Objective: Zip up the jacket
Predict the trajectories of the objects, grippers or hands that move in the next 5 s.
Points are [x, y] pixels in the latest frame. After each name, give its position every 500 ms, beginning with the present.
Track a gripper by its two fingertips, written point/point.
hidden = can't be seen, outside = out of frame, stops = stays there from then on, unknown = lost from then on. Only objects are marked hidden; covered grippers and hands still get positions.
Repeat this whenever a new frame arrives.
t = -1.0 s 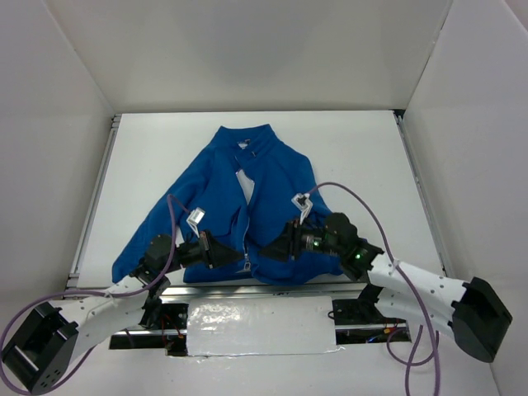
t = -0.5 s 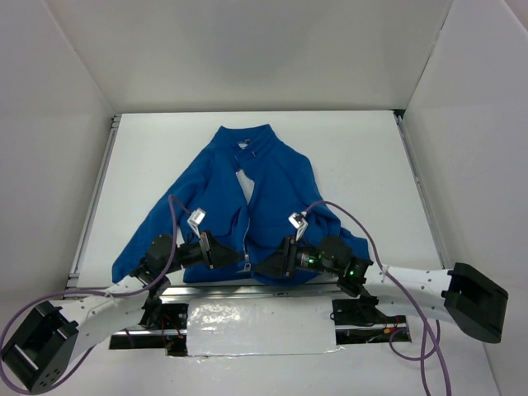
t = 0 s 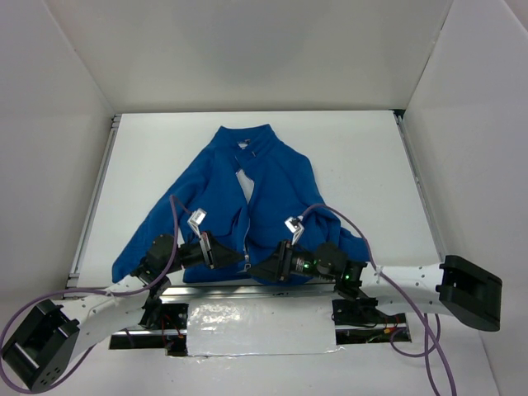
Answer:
robot's right gripper: [247, 270]/[252, 268] [245, 271]/[252, 270] [244, 272]/[251, 271] [241, 270]/[248, 269] [243, 267]/[244, 267] [243, 266]/[243, 266] [242, 264]/[242, 264] [244, 263]/[244, 263] [244, 260]/[244, 260] [246, 258]/[246, 258] [244, 255]/[244, 255]

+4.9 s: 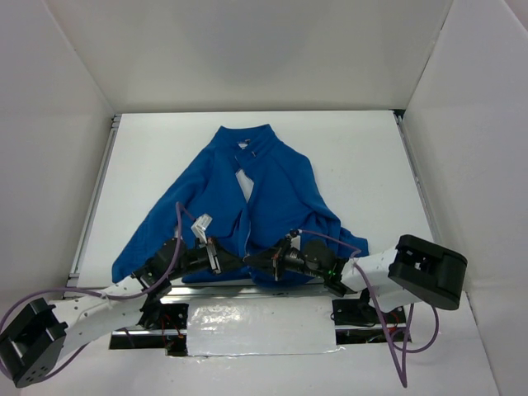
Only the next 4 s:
blue jacket: [243, 215] [243, 215] [244, 215] [245, 211] [249, 192] [250, 194] stops
robot's left gripper: [245, 261]/[246, 261] [243, 261]/[244, 261] [240, 269]/[241, 269] [239, 270]/[240, 270] [246, 259]/[247, 259] [245, 263]/[253, 263] [220, 237]/[246, 233] [142, 186]/[170, 168] [93, 216]/[126, 197]
robot's right gripper: [245, 258]/[245, 258] [244, 242]/[244, 242] [252, 178]/[252, 178] [251, 121]/[251, 121] [260, 77]/[260, 77] [266, 71]/[267, 78] [308, 33]/[316, 52] [364, 146]/[388, 149] [360, 203]/[385, 205]

